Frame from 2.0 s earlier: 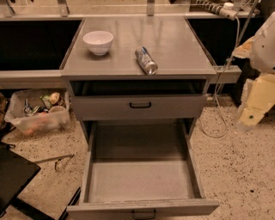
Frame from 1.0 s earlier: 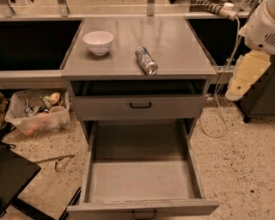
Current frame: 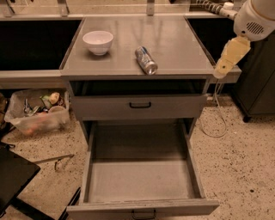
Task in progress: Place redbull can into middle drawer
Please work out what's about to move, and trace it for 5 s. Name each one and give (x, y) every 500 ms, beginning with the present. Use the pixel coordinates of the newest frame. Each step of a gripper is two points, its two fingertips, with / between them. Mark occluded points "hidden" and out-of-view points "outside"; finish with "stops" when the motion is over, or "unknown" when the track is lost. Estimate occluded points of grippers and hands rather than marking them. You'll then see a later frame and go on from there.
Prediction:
robot gripper: (218, 76)/(217, 70) (206, 75)/(206, 69) (185, 72)/(184, 67) (166, 72)/(165, 67) (158, 74)/(157, 69) (152, 74)/(151, 69) (144, 74)/(144, 69) (135, 76)/(135, 70) (127, 76)/(127, 71) (123, 76)/(124, 70) (123, 75)/(125, 69)

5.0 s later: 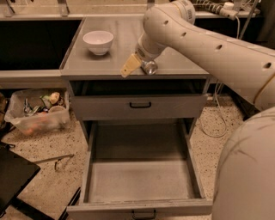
silver and blue Red Bull can: (147, 61) (145, 61) (144, 62) (144, 65) (147, 73) (149, 81) (155, 86) (153, 90) (151, 104) (149, 127) (149, 141)
robot gripper: (123, 75)/(125, 69) (125, 74)/(129, 67) (127, 72)/(133, 65) (130, 73)/(137, 65) (134, 80)/(139, 72) (138, 87)/(141, 79) (145, 92)/(147, 83) (143, 96)/(145, 87) (141, 110)/(144, 101) (140, 132)/(143, 125) (140, 145)/(143, 137)

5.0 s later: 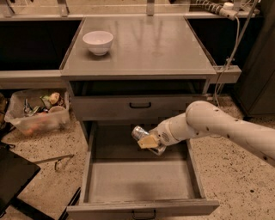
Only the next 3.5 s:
silver and blue Red Bull can: (149, 141) (150, 147) (149, 157) (140, 164) (140, 165) (138, 167) stops
robot gripper: (140, 145)/(143, 137) (141, 151)/(144, 144) (142, 159)/(145, 153) (133, 167)/(136, 161) (132, 168)/(136, 162) (131, 170)/(134, 164) stops

